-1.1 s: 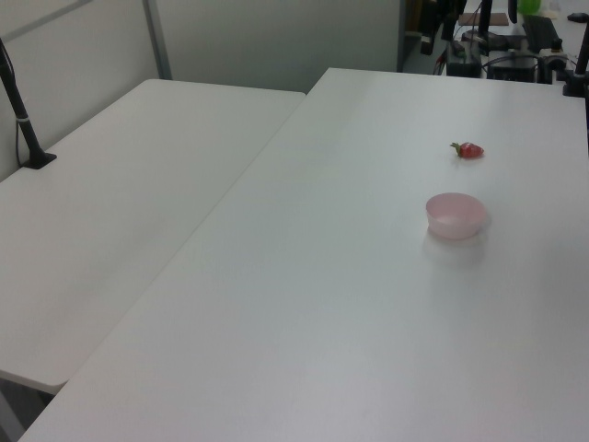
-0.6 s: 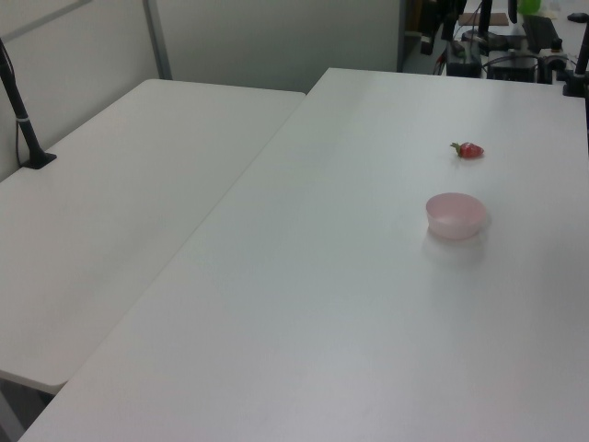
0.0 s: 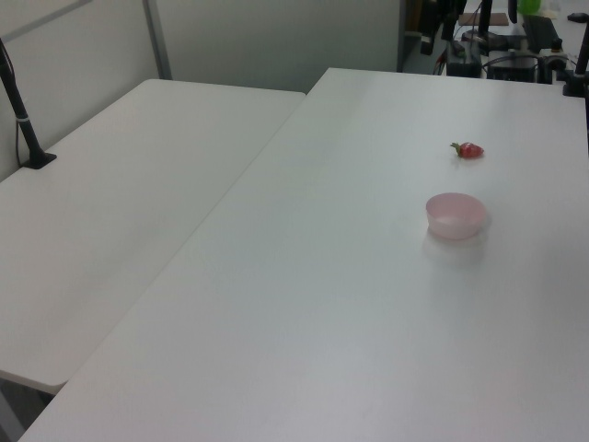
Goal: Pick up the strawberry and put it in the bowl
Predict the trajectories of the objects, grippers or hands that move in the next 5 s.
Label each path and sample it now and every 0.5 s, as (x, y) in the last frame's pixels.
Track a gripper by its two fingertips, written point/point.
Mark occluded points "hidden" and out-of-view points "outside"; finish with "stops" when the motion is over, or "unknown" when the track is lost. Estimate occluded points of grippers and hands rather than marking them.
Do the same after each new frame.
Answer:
red strawberry: (468, 150) (468, 150) (468, 150) (468, 150) (468, 150) (468, 150) (468, 151) (465, 146) (452, 141) (445, 173) (455, 199)
gripper: (445, 41)/(426, 54) (445, 41)/(436, 58) (476, 71)/(476, 90) (474, 110)/(477, 128) (474, 132)/(477, 149) (473, 142)/(476, 156) (473, 148)/(474, 157) (470, 143)/(471, 152) (454, 136)/(457, 144) (447, 172)/(451, 182) (460, 198)/(464, 209)

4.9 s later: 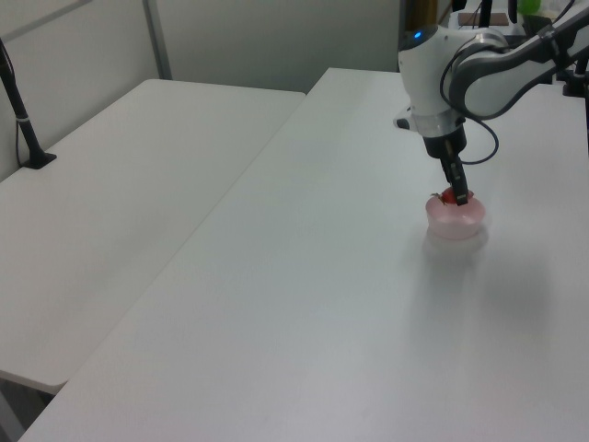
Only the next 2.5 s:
red strawberry: (455, 195) (454, 212) (453, 222) stops
gripper: (459, 194)/(463, 204) (457, 193)/(463, 213) (448, 138)/(448, 162) (462, 57)/(451, 76) (474, 21)/(455, 34) (461, 18)/(446, 32)

